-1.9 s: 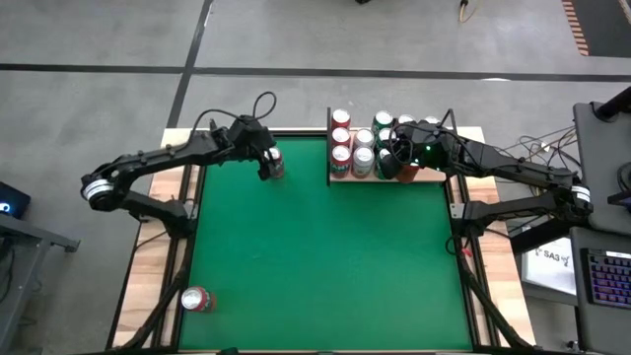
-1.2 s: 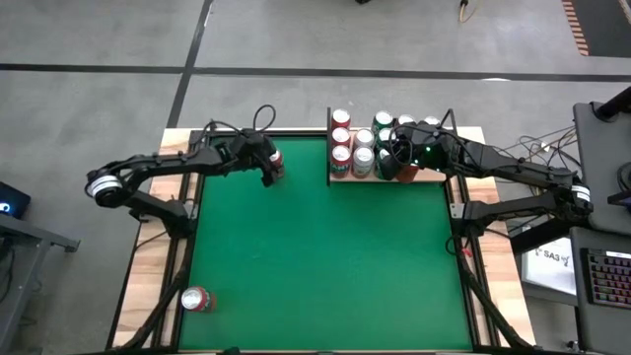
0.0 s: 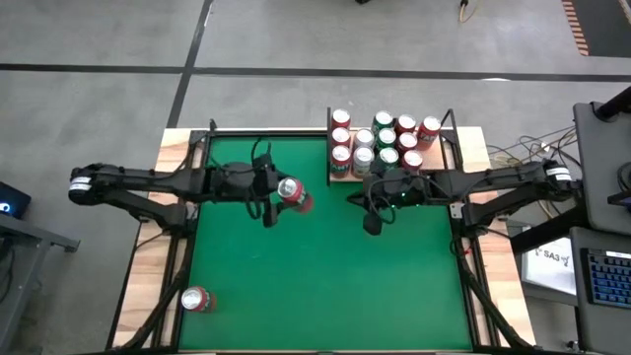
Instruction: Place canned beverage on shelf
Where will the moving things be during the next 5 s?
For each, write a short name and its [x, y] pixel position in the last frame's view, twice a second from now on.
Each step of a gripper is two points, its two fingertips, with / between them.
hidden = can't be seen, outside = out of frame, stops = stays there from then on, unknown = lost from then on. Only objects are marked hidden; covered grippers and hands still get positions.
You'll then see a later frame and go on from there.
red soda can: [295, 195] [307, 206] [317, 218] [320, 225] [324, 214] [352, 190] [400, 165] [425, 163] [452, 155] [448, 160] [444, 165]
robot's left gripper: [295, 179]/[298, 200] [306, 193]/[307, 215] [317, 199]/[318, 222] [323, 211]/[322, 235] [323, 199]/[322, 232] [297, 179]/[300, 212] [294, 188]/[298, 219] [296, 187]/[300, 218] [296, 178]/[302, 208] [295, 168]/[303, 198] [295, 167]/[302, 197]
robot's right gripper: [347, 199]/[347, 198] [336, 207]/[337, 201] [330, 233]/[333, 211] [319, 241]/[323, 218] [320, 227]/[326, 208] [343, 203]/[351, 186] [390, 175]/[403, 166] [416, 172]/[429, 165] [437, 164]/[453, 160] [437, 171]/[453, 169] [431, 173]/[446, 171]

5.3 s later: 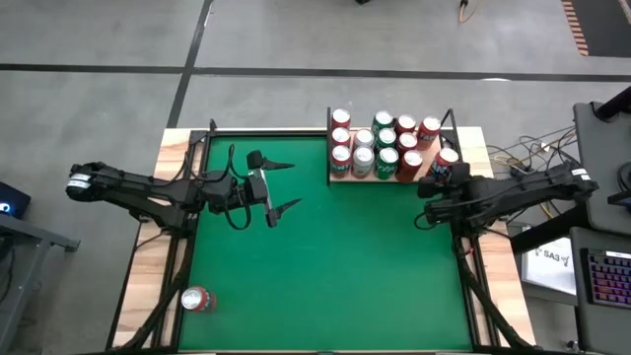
red soda can: [442, 168] [439, 170] [441, 168] [442, 158] [430, 144] [392, 168] [368, 201] [366, 201] [366, 199] [364, 200] [361, 203]
robot's left gripper: [295, 166]/[302, 197] [295, 167]/[302, 197] [292, 166]/[299, 196] [286, 164]/[293, 194] [302, 185]/[305, 215] [321, 201]/[324, 231] [340, 204]/[344, 234] [350, 194]/[356, 224] [359, 192]/[364, 222] [364, 194]/[369, 218] [360, 195]/[365, 216]
robot's right gripper: [431, 174]/[447, 173] [429, 176]/[444, 177] [432, 171]/[448, 173] [430, 168]/[446, 169] [429, 147]/[446, 144] [380, 185]/[391, 171] [363, 217]/[368, 199] [363, 215]/[368, 196] [363, 210]/[369, 193] [360, 212]/[366, 195] [363, 210]/[373, 184]

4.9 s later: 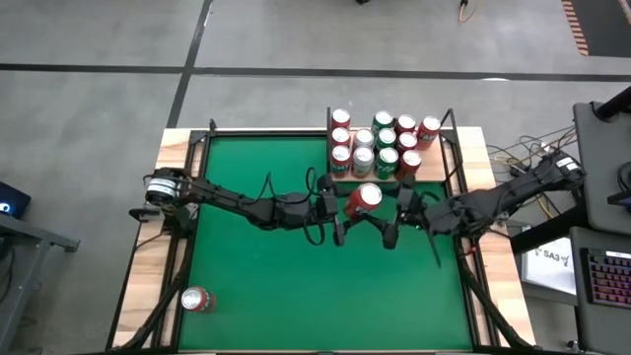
red soda can: [363, 201] [354, 211] [353, 210] [352, 211] [356, 205] hidden hidden hidden [436, 143] stops
robot's left gripper: [362, 194]/[367, 215] [352, 202]/[357, 223] [352, 202]/[357, 222] [352, 201]/[357, 222] [350, 196]/[358, 222] [341, 191]/[352, 219] [317, 179]/[326, 210] [304, 175]/[313, 206] [288, 168]/[297, 201] [289, 202]/[291, 236] [300, 208]/[302, 241]
robot's right gripper: [361, 213]/[370, 190] [375, 214]/[382, 184] [366, 217]/[372, 187] [350, 218]/[356, 190] [351, 212]/[353, 193] [393, 163]/[401, 146] [426, 136]/[440, 125] [428, 141]/[442, 133] stops

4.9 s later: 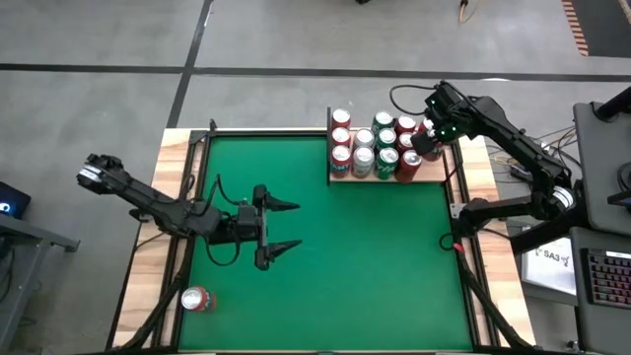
red soda can: [435, 146] [434, 150] [434, 154] stops
red cola can: [408, 167] [408, 167] [408, 167] [407, 167] [407, 174] [405, 212] [411, 228] stops
robot's left gripper: [299, 207]/[301, 240] [304, 203]/[307, 239] [304, 210]/[306, 246] [303, 216]/[304, 252] [302, 213]/[302, 249] [301, 213]/[301, 249] [301, 213]/[301, 249] [301, 214]/[302, 250] [299, 201]/[304, 237] [306, 179]/[312, 199] [312, 167]/[312, 168]
robot's right gripper: [424, 144]/[439, 136] [423, 150]/[439, 144] [422, 152]/[438, 147] [421, 153]/[437, 148] [416, 149]/[433, 147] [421, 157]/[438, 154] [419, 156]/[440, 153] [422, 150]/[442, 147] [422, 136]/[442, 135] [406, 148]/[418, 140] [434, 170]/[434, 169]

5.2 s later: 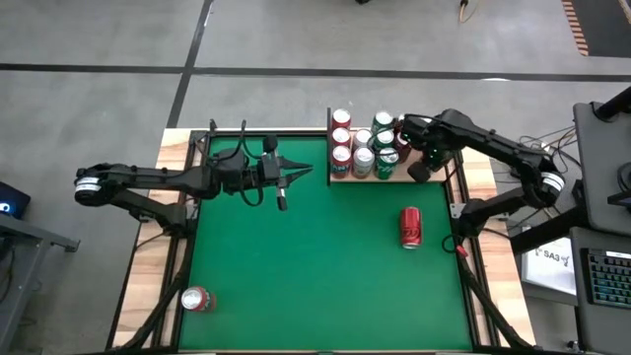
red cola can: [411, 228] [410, 228] [408, 227] [408, 227] [408, 227] [408, 227] [408, 227] [409, 227] [408, 228] [404, 229] [386, 225]
robot's left gripper: [311, 166]/[312, 168] [311, 166]/[311, 166] [311, 166]/[311, 166] [312, 172]/[312, 172] [311, 213]/[311, 213] [308, 230]/[308, 230] [309, 227]/[308, 227] [309, 224]/[309, 224] [309, 219]/[309, 219] stops
robot's right gripper: [436, 165]/[436, 165] [436, 157]/[436, 157] [435, 150]/[435, 150] [429, 161]/[429, 161] [410, 200]/[410, 200] [404, 230]/[408, 227] [400, 231]/[418, 218] [400, 232]/[418, 223] [396, 237]/[415, 229] [394, 239]/[409, 231] [380, 236]/[391, 224]

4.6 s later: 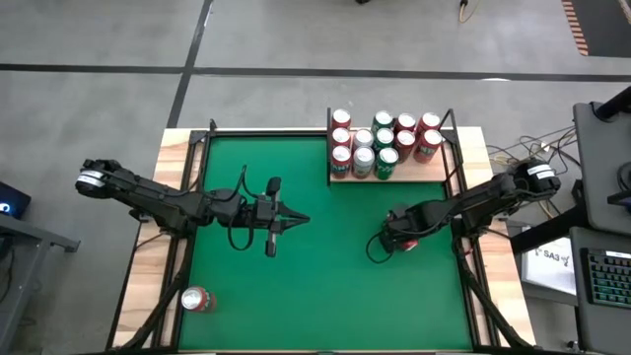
red cola can: [403, 229] [382, 224] [373, 227] [365, 229] [363, 230] [364, 230] [364, 230] [364, 230] [357, 229] [341, 226] [324, 223]
robot's left gripper: [309, 219]/[309, 219] [310, 215]/[309, 221] [329, 217]/[330, 238] [346, 212]/[349, 236] [345, 206]/[350, 232] [350, 215]/[351, 240] [355, 213]/[356, 237] [363, 218]/[365, 239] [359, 210]/[361, 228] [302, 190]/[298, 209] [301, 198]/[288, 222]
robot's right gripper: [394, 239]/[408, 231] [376, 236]/[386, 223] [354, 240]/[359, 222] [357, 240]/[361, 222] [359, 240]/[362, 222] [359, 240]/[363, 222] [359, 240]/[363, 222] [359, 240]/[363, 222] [360, 240]/[365, 217] [367, 235]/[374, 207] [345, 241]/[355, 211]

